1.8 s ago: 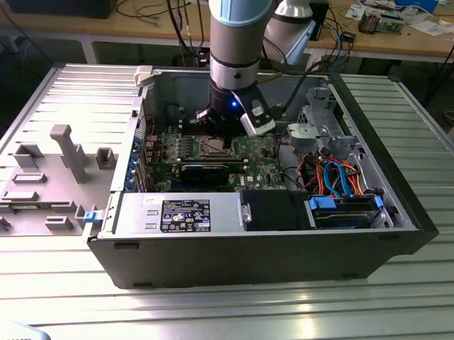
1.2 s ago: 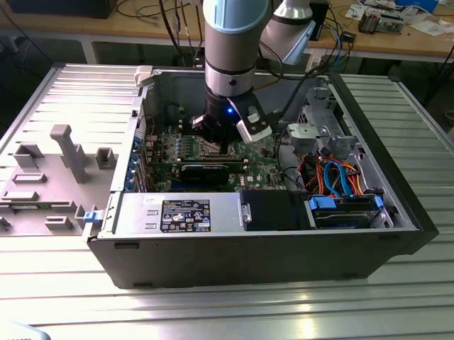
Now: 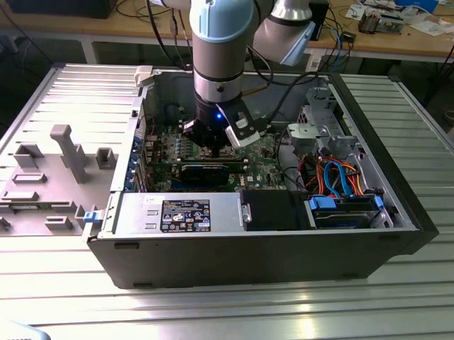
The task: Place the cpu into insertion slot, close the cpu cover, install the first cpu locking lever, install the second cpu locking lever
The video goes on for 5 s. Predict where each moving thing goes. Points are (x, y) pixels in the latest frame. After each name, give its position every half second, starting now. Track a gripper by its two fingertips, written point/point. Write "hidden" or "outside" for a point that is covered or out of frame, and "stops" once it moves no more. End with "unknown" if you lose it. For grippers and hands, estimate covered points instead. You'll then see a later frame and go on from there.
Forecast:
gripper: (216, 156)/(216, 156) (216, 154)/(216, 154) (213, 153)/(213, 153) (210, 154)/(210, 154) (208, 157)/(208, 157) (208, 153)/(208, 153) (209, 148)/(208, 148) (209, 146)/(209, 146) (211, 146)/(211, 146) (213, 148)/(212, 148) (210, 151)/(210, 151)

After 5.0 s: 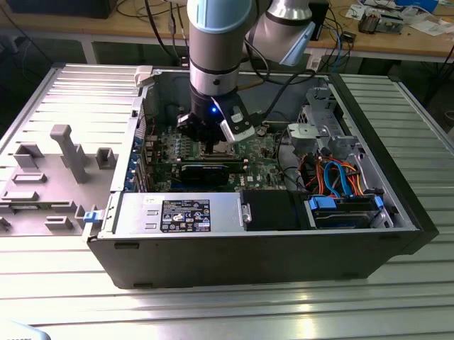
gripper: (210, 151)/(210, 151) (208, 154)/(208, 154) (206, 155)/(205, 155) (202, 155)/(202, 155) (199, 156)/(199, 156) stops

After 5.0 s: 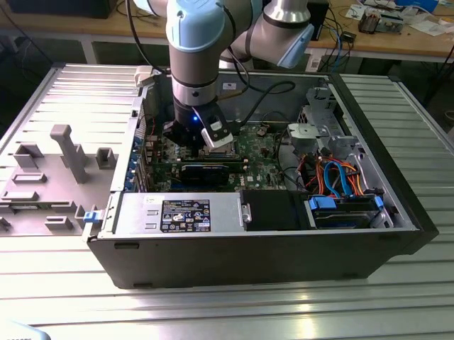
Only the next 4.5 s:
gripper: (196, 155)/(196, 155) (196, 155)/(196, 155) (196, 155)/(196, 155) (196, 156)/(196, 156) (196, 155)/(196, 155) (198, 153)/(198, 153) (204, 152)/(203, 152) (209, 152)/(209, 152) (215, 151)/(215, 151) (218, 150)/(218, 150)

